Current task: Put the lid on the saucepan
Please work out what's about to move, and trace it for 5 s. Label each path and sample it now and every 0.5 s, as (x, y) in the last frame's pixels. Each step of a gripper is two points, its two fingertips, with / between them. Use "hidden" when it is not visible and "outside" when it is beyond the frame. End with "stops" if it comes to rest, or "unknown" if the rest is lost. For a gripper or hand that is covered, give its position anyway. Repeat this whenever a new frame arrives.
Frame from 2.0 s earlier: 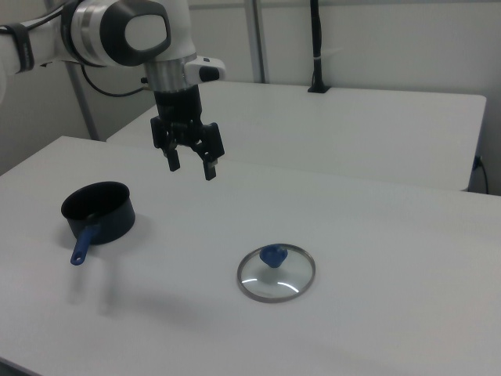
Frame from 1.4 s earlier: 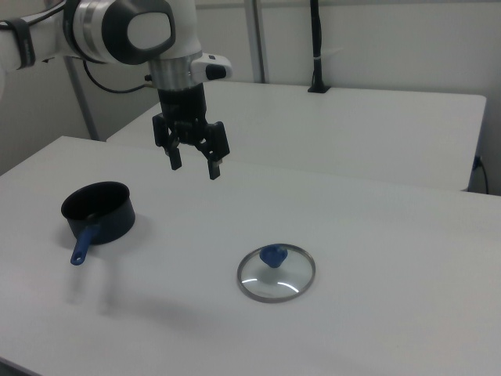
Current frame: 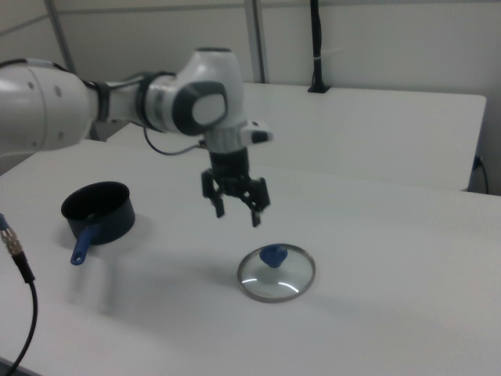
glass lid with blue knob: (276, 272) (276, 272) (276, 272) (276, 272) (276, 272) (276, 268) (277, 256) (277, 244) (257, 229) (216, 211) (175, 194)
gripper: (256, 225)/(223, 217) (290, 249)/(256, 240) (301, 262)/(267, 252) (298, 259)/(265, 248) (294, 259)/(262, 249) (290, 269)/(263, 260) (288, 265)/(267, 258) (289, 244)/(268, 238) (286, 227)/(263, 226) (251, 208)/(229, 209) (191, 188)/(171, 190)

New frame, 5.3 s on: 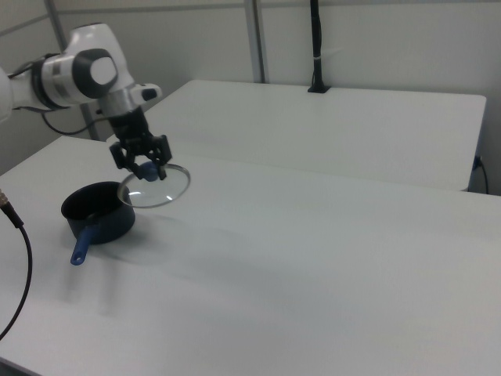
glass lid with blue knob: (153, 185) (129, 191) (104, 198) (95, 199) stops
gripper: (164, 180)/(146, 182) (123, 178)/(105, 181) (105, 194)/(88, 196) (101, 193)/(84, 196) (102, 191)/(85, 194) (103, 191)/(86, 194) (103, 192)/(86, 195) (106, 188)/(80, 193) (101, 178)/(74, 182) (99, 160)/(71, 162) (144, 154)/(113, 154)

